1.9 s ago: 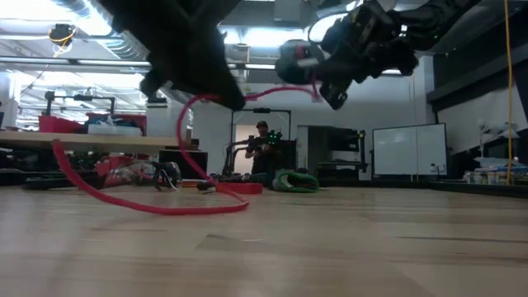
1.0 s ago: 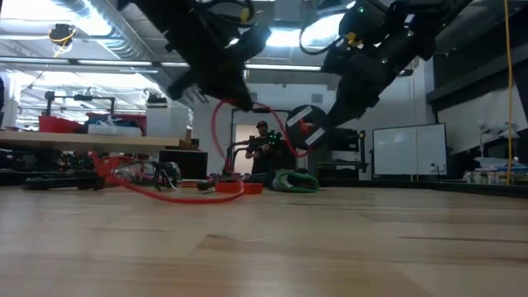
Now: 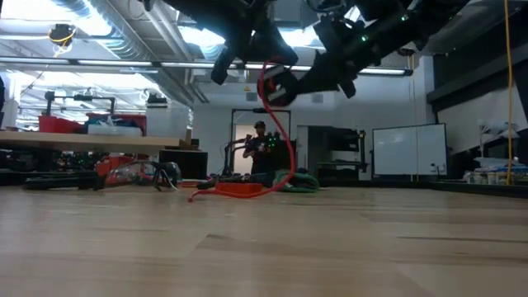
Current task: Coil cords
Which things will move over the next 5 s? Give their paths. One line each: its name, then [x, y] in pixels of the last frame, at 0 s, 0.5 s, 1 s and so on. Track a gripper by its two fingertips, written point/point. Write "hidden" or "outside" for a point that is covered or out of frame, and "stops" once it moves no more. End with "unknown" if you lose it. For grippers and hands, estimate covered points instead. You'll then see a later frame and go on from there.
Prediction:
red cord: [274, 136] [252, 142] [235, 144] [239, 138] [243, 132] [243, 131] [244, 135] [246, 140] [257, 143] [267, 142] [276, 139]
black spool: [278, 87] [273, 66] [293, 45] [300, 32] [307, 18] [313, 18] [324, 40] [329, 88] [318, 114] [297, 108] [268, 81]
robot's left gripper: [296, 62]/[296, 62] [284, 84]/[284, 84] [265, 96]/[265, 96] [265, 99]/[265, 99] [259, 108]/[262, 107] [257, 109]/[258, 108] [257, 113]/[257, 113] [260, 122]/[260, 122] [280, 108]/[280, 108] [294, 88]/[294, 88] [302, 78]/[302, 78]
robot's right gripper: [294, 90]/[294, 90] [290, 71]/[290, 71] [309, 54]/[309, 54] [317, 39]/[317, 39] [320, 31]/[320, 31] [324, 24]/[324, 24] [341, 57]/[341, 57] [346, 95]/[346, 95] [341, 122]/[341, 122] [306, 119]/[306, 119] [284, 87]/[284, 87]

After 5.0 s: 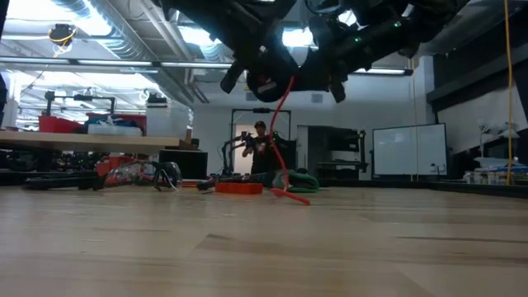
red cord: [276, 139] [272, 140] [272, 139] [273, 134] [284, 122] [285, 115] [289, 113] [288, 110] [274, 111] [251, 120] [234, 139]
black spool: [268, 81] [267, 77] [272, 66] [276, 54] [279, 45] [281, 39] [284, 31] [288, 16] [294, 10] [311, 17] [325, 87]
robot's left gripper: [302, 78]/[302, 78] [296, 84]/[297, 84] [297, 83]/[298, 82] [295, 84]/[299, 81] [283, 93]/[286, 91] [281, 94]/[284, 92] [279, 93]/[281, 91] [279, 91]/[279, 91] [257, 104]/[257, 104] [235, 116]/[235, 116] [209, 131]/[209, 131]
robot's right gripper: [284, 87]/[284, 87] [286, 84]/[286, 84] [286, 75]/[286, 75] [284, 62]/[284, 62] [288, 57]/[288, 57] [293, 52]/[293, 52] [294, 49]/[294, 50] [295, 31]/[295, 31] [301, 23]/[301, 23] [321, 32]/[320, 32] [343, 99]/[343, 100]

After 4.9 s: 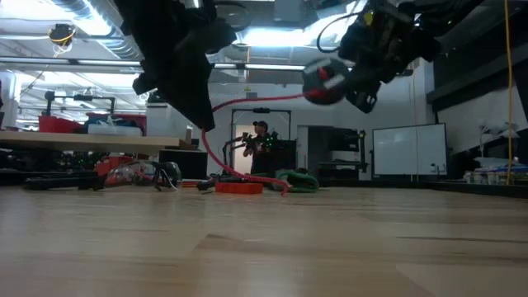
red cord: [232, 138] [245, 142] [287, 135] [306, 124] [317, 124] [317, 123] [321, 108] [314, 113] [303, 110] [295, 98] [295, 86]
black spool: [325, 81] [327, 112] [332, 122] [338, 129] [333, 139] [316, 137] [296, 117] [281, 99] [270, 78] [265, 53] [261, 41]
robot's left gripper: [209, 130]/[209, 130] [218, 134]/[218, 134] [265, 114]/[265, 114] [291, 95]/[291, 95] [302, 87]/[302, 87] [302, 87]/[302, 87] [310, 75]/[310, 75] [303, 81]/[303, 81] [289, 84]/[289, 84] [280, 69]/[280, 69] [284, 59]/[284, 59]
robot's right gripper: [341, 89]/[341, 89] [343, 117]/[343, 117] [348, 119]/[348, 119] [355, 124]/[355, 124] [352, 137]/[352, 137] [334, 137]/[334, 137] [311, 115]/[311, 115] [297, 100]/[297, 100] [287, 82]/[287, 82] [280, 56]/[280, 56] [278, 50]/[278, 50]

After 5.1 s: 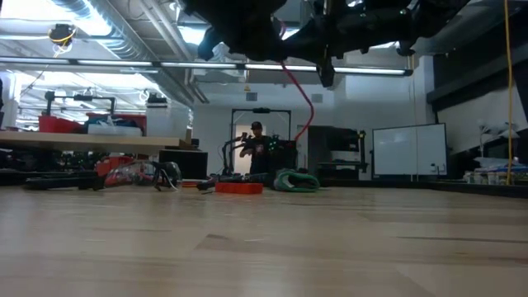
red cord: [295, 83] [297, 83] [290, 81] [286, 89] [262, 76] [295, 60] [335, 26] [328, 37] [321, 47] stops
black spool: [261, 39] [260, 35] [262, 26] [278, 12] [283, 4] [289, 2] [292, 0] hidden hidden hidden hidden
robot's left gripper: [284, 59]/[284, 59] [287, 58]/[287, 58] [280, 61]/[280, 61] [279, 67]/[281, 67] [271, 81]/[277, 78] [263, 80]/[267, 78] [265, 78]/[269, 75] [285, 58]/[290, 54] [292, 84]/[297, 81] [298, 84]/[303, 80] [271, 121]/[281, 115]
robot's right gripper: [277, 50]/[277, 50] [276, 45]/[276, 45] [278, 33]/[278, 33] [289, 25]/[289, 25] [295, 14]/[295, 14] [294, 20]/[294, 20] [293, 1]/[293, 1] [285, 10]/[285, 10] outside stops

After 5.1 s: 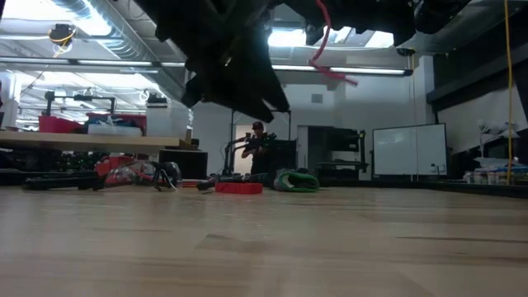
red cord: [323, 48] [323, 51] [323, 54] [323, 55] [322, 57] [321, 57] [324, 55] [322, 60] [313, 58] [293, 79] [269, 116]
robot's left gripper: [273, 120]/[286, 111] [292, 102]/[304, 91] [292, 101]/[305, 90] [298, 93]/[311, 80] [293, 93]/[306, 83] [294, 92]/[307, 82] [293, 93]/[306, 83] [294, 92]/[308, 81] [294, 92]/[308, 81] [275, 113]/[276, 113] [220, 143]/[220, 143]
robot's right gripper: outside [280, 11]/[280, 11] [279, 21]/[279, 21] [280, 27]/[280, 27] [282, 17]/[282, 17] [280, 3]/[280, 3] [280, 14]/[280, 14] [280, 16]/[280, 16] [279, 6]/[279, 6] [281, 16]/[281, 16] [305, 72]/[305, 72]

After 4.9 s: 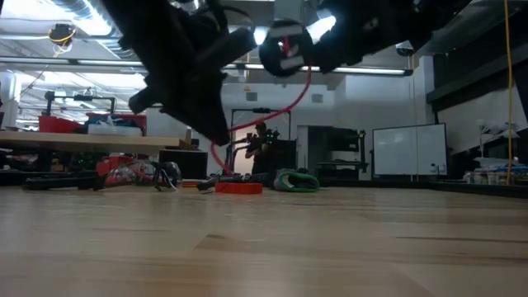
red cord: [268, 116] [273, 113] [279, 109] [281, 101] [283, 92] [276, 84] [276, 78] [265, 85] [249, 87] [251, 90] [251, 92]
black spool: [285, 49] [297, 84] [309, 119] [298, 119] [280, 111] [266, 91] [261, 65] [257, 59] [266, 64] [277, 71] [284, 76]
robot's left gripper: [225, 142]/[225, 142] [222, 122]/[222, 121] [256, 91]/[256, 91] [279, 72]/[279, 72] [281, 75]/[281, 75] [288, 65]/[288, 65] [287, 75]/[287, 75] [266, 89]/[266, 89] [246, 96]/[246, 96] [248, 95]/[249, 95] [247, 97]/[251, 95]
robot's right gripper: [299, 62]/[299, 62] [322, 108]/[322, 108] [328, 126]/[328, 126] [312, 136]/[312, 136] [298, 120]/[298, 120] [284, 100]/[284, 100] [274, 75]/[274, 75] [273, 73]/[273, 73] [284, 78]/[284, 78] [304, 98]/[304, 98] [302, 95]/[302, 95]

